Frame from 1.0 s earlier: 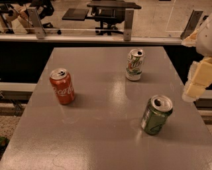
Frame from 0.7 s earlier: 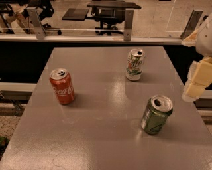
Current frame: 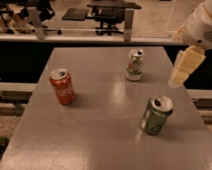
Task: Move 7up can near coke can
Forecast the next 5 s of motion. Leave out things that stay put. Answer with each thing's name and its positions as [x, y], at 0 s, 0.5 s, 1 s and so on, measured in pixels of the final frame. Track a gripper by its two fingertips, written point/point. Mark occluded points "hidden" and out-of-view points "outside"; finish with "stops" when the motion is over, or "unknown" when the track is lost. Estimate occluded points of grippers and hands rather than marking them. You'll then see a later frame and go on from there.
white 7up can: [135, 65] [135, 65] [135, 65] [135, 65] [135, 64] [132, 64] [124, 64] [115, 64] [103, 68] [97, 75] [92, 78]
robot gripper: [173, 85]/[172, 38] [158, 75]/[163, 36] [147, 72]/[155, 38] [140, 71]/[148, 42] [136, 69]/[142, 49] [131, 67]/[135, 56] [124, 67]/[127, 56] [116, 68]/[119, 56] [104, 72]/[108, 59] [97, 78]/[101, 65] [92, 82]/[96, 69]

